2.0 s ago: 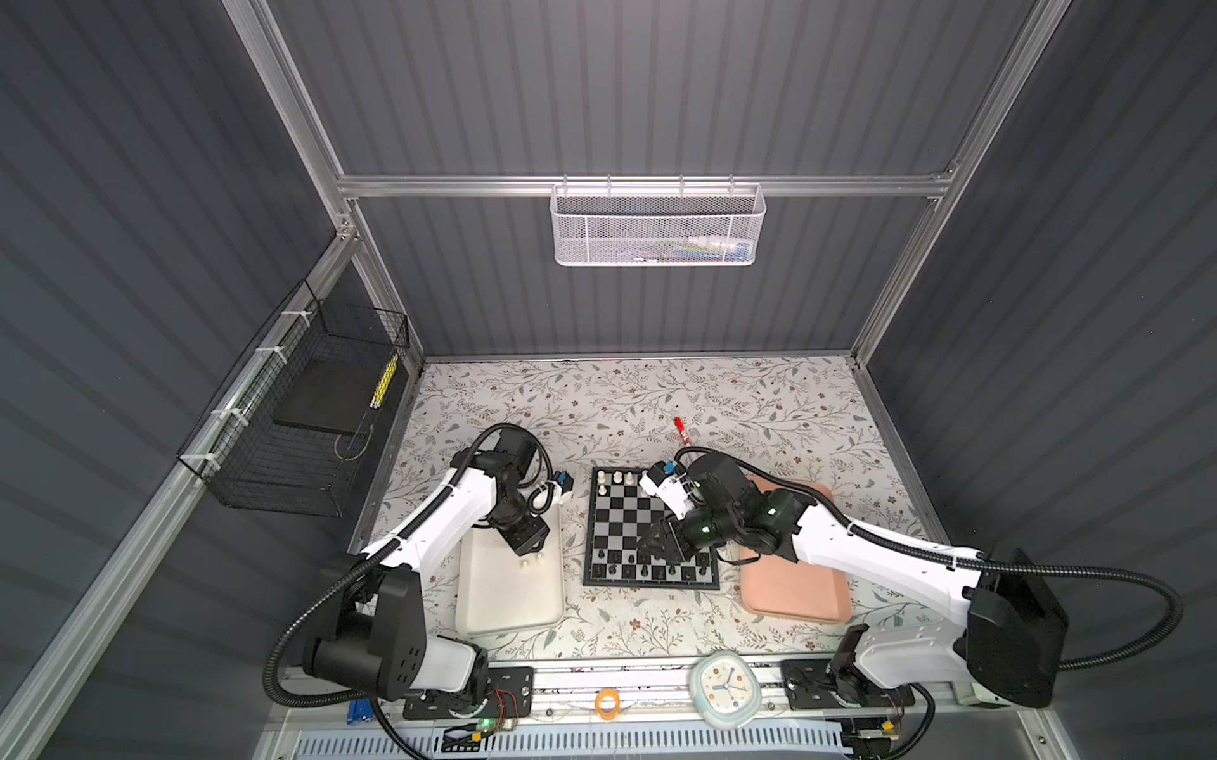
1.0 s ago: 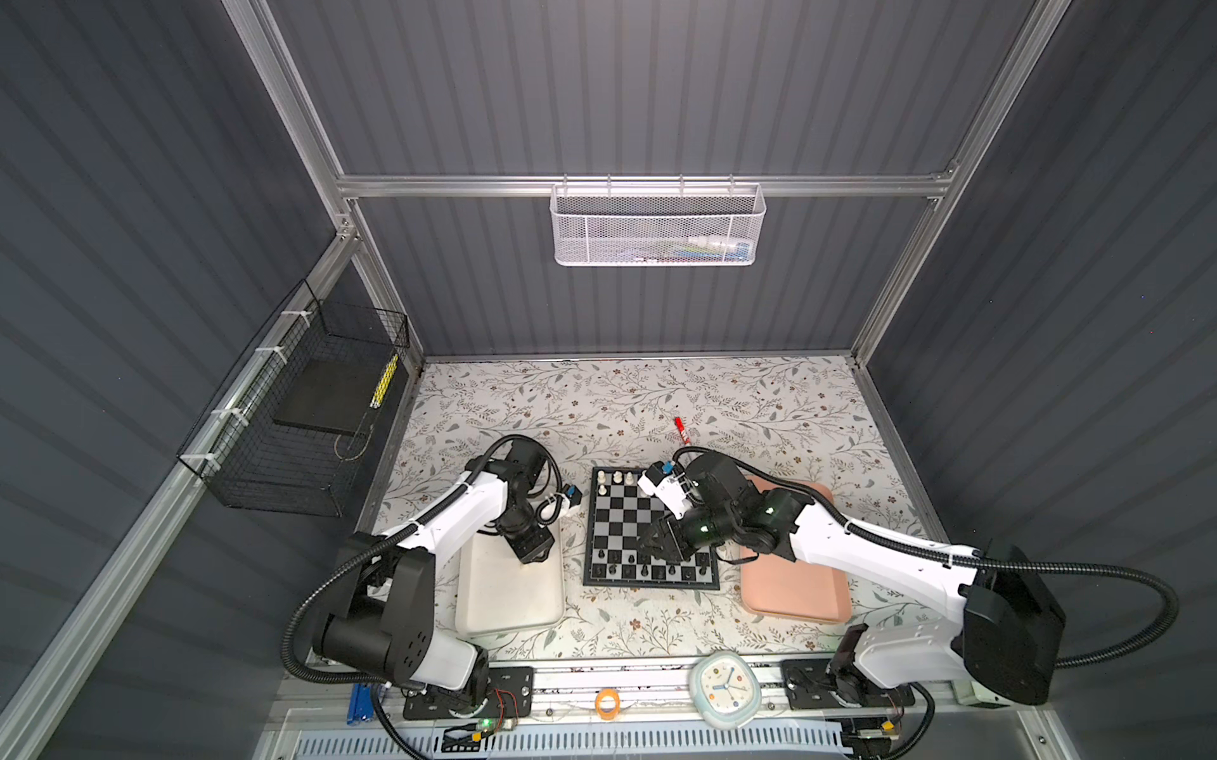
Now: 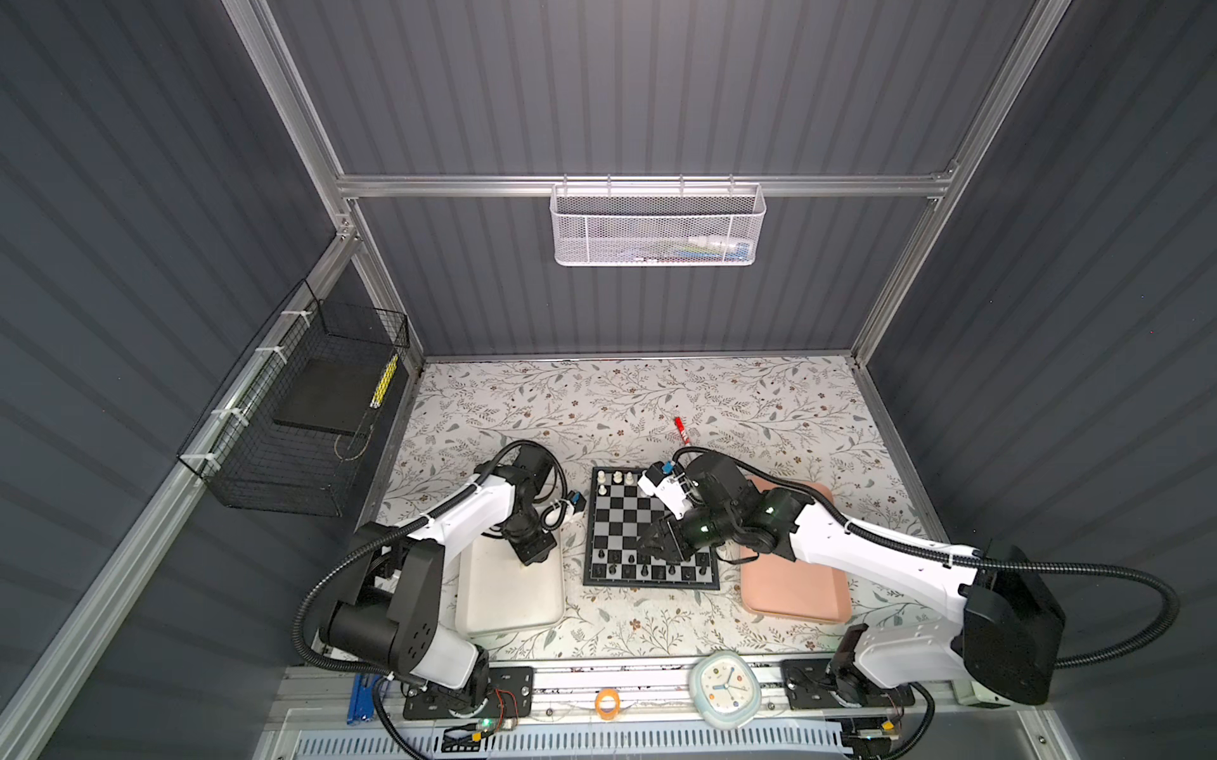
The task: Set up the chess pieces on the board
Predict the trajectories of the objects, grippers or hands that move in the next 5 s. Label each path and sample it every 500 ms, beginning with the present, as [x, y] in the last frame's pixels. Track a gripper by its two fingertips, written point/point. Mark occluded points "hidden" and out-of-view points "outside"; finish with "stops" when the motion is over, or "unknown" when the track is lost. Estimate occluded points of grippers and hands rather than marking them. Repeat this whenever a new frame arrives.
robot's left gripper: [537, 550]/[543, 560] [538, 551]/[543, 560] [538, 552]/[543, 560] [538, 552]/[542, 559] [539, 554]/[542, 558] [538, 553]/[540, 557] [540, 537]/[542, 541] [547, 520]/[549, 523] [560, 501]/[562, 504] [584, 493]/[585, 497] [608, 485]/[610, 489]
robot's right gripper: [636, 549]/[642, 545] [635, 547]/[641, 543] [635, 547]/[641, 543] [635, 547]/[641, 543] [635, 547]/[641, 543] [634, 546]/[640, 543] [635, 546]/[640, 543] [634, 547]/[640, 544] [640, 547]/[646, 544] [652, 543]/[658, 540] [669, 542]/[675, 539]

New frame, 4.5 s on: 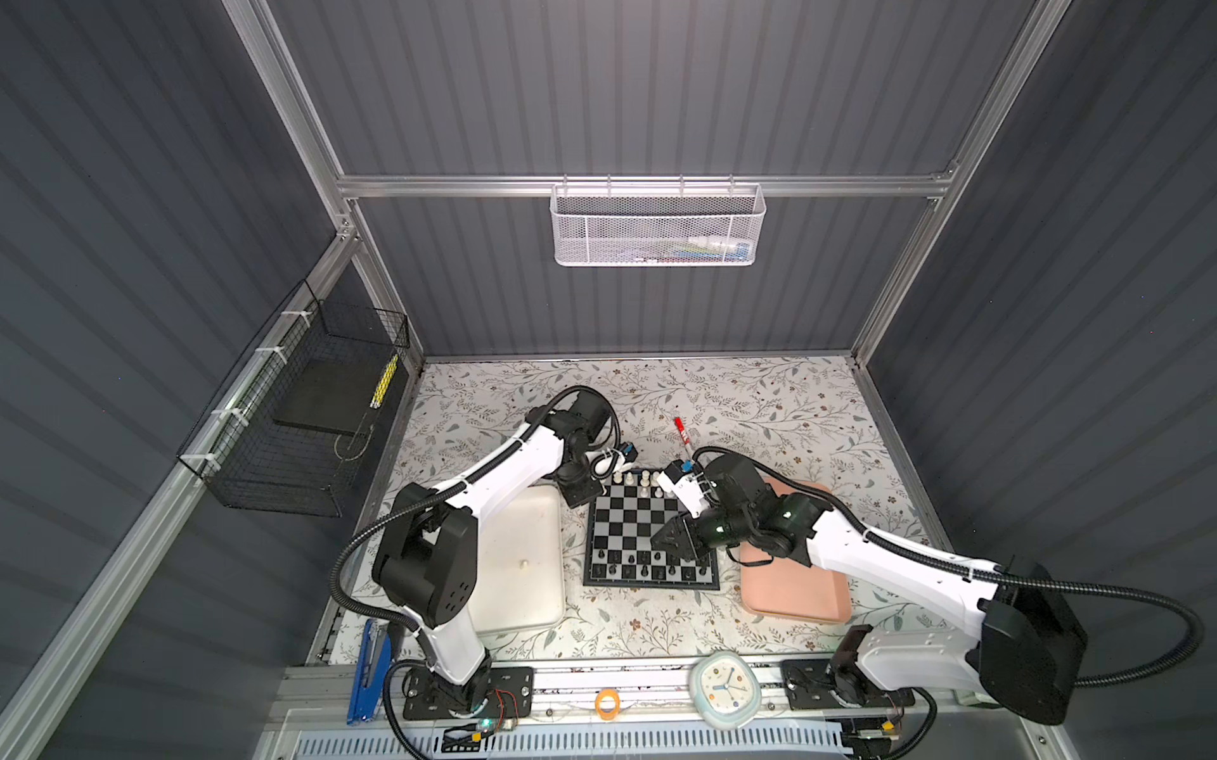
robot's left gripper: [583, 493]/[585, 497] [608, 485]/[610, 489] stops

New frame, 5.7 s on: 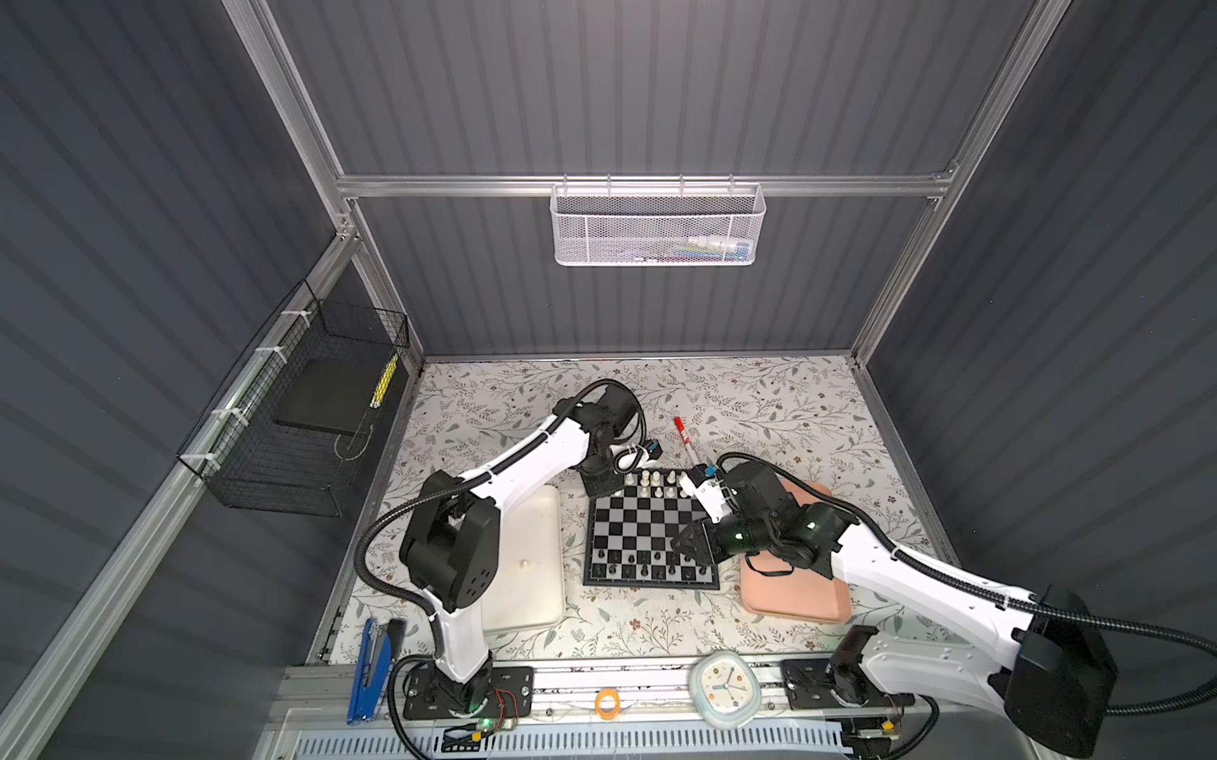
robot's left gripper: [602, 479]/[606, 493] [544, 489]/[556, 510] [514, 525]/[528, 547] [518, 527]/[532, 549] [512, 543]/[525, 564] [515, 546]/[528, 566] [523, 548]/[533, 566] [520, 554]/[530, 570] stops
robot's right gripper: [672, 546]/[679, 543] [657, 545]/[664, 543] [646, 544]/[652, 541] [635, 555]/[641, 552] [628, 549]/[634, 545] [623, 557]/[629, 553] stops

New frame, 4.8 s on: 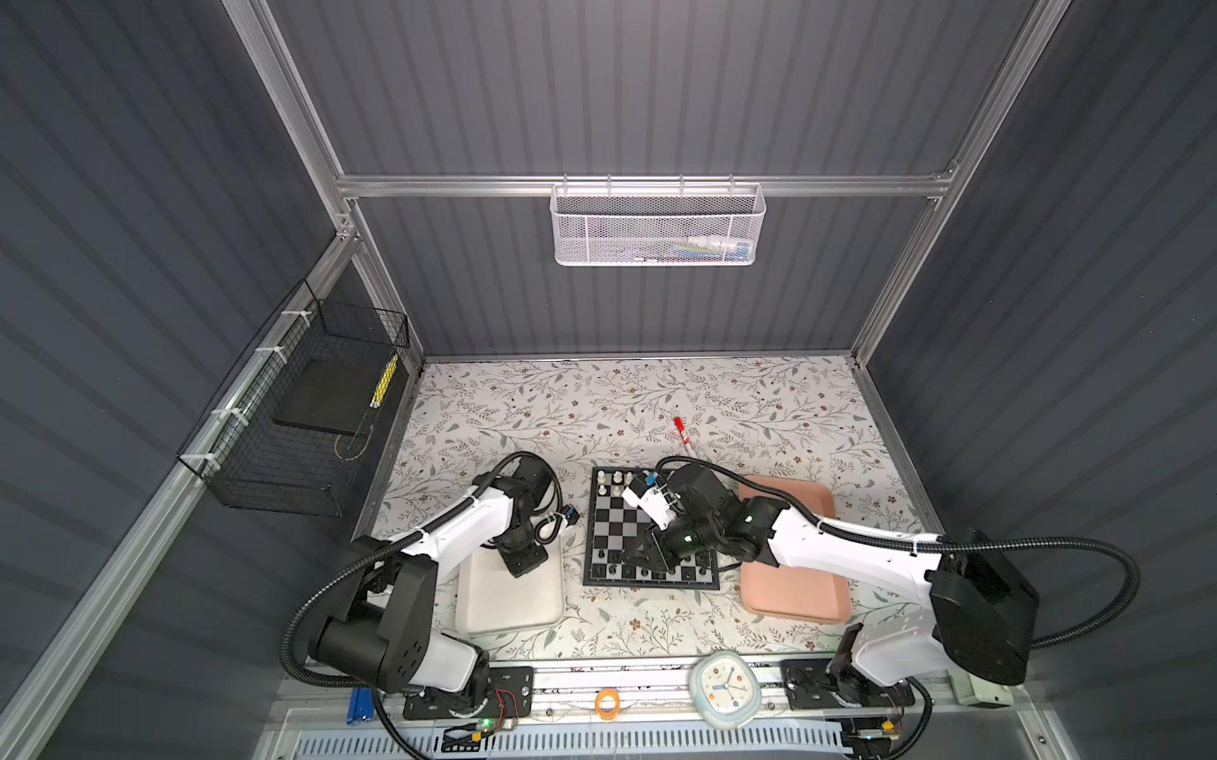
robot's left gripper: [521, 558]/[528, 570] [522, 559]/[527, 568] [521, 560]/[526, 569] [522, 563]/[524, 566] [522, 560]/[524, 564] [530, 540]/[532, 544] [543, 519]/[545, 523] [575, 504]/[576, 507] [606, 491]/[608, 495] [622, 489]/[623, 492] [627, 489]/[628, 492]
robot's right gripper: [622, 560]/[628, 556] [623, 561]/[629, 557] [623, 562]/[629, 558] [623, 563]/[628, 559] [623, 563]/[628, 559] [622, 562]/[627, 558] [634, 554]/[639, 550] [651, 549]/[656, 546] [665, 551]/[671, 548] [673, 548]/[679, 545] [679, 548]/[685, 546]

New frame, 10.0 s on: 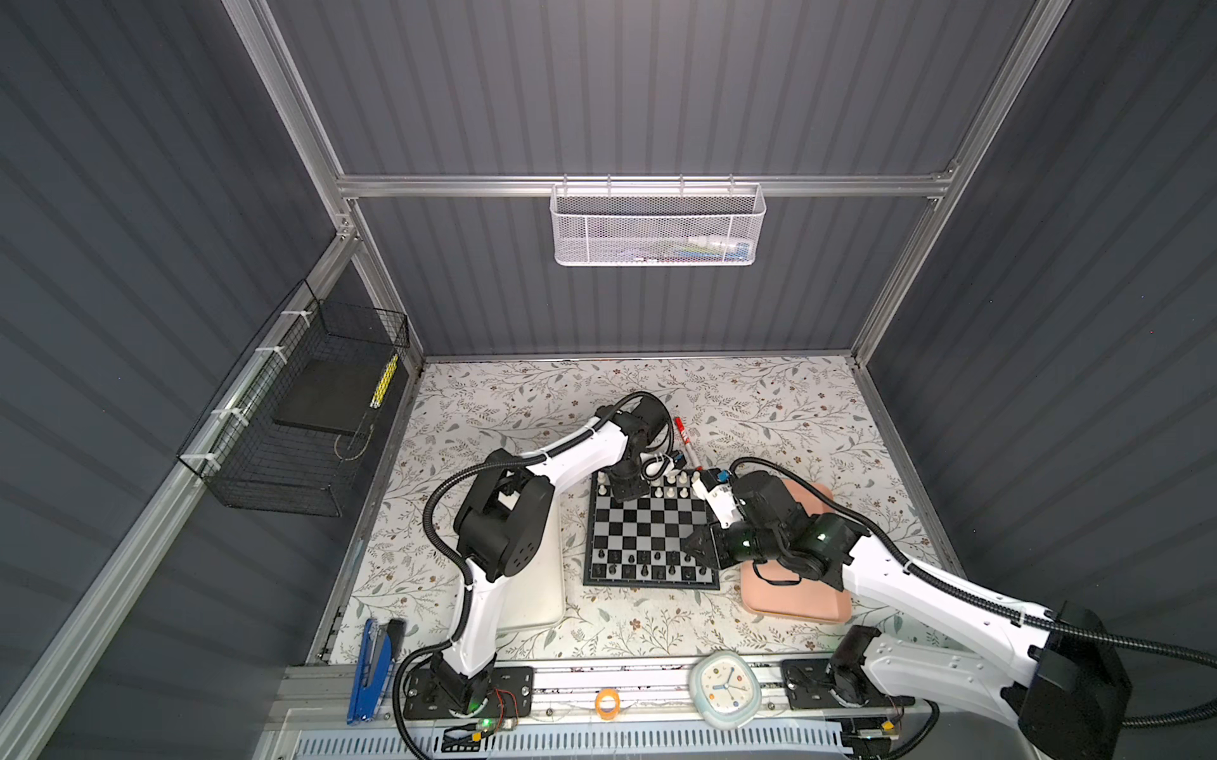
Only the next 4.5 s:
robot's left gripper: [627, 487]/[630, 496] [628, 484]/[631, 494] [626, 484]/[629, 495] [625, 475]/[630, 491] [620, 467]/[629, 496] [599, 446]/[622, 484] [547, 425]/[584, 451] [482, 431]/[528, 437] [469, 456]/[514, 455] [477, 464]/[520, 465]
robot's right gripper: [682, 547]/[690, 545] [685, 545]/[693, 542] [687, 542]/[696, 540] [689, 541]/[700, 538] [699, 528]/[716, 526] [715, 495]/[746, 497] [769, 448]/[815, 451] [803, 459]/[851, 468] [798, 458]/[845, 466] [798, 445]/[844, 453]

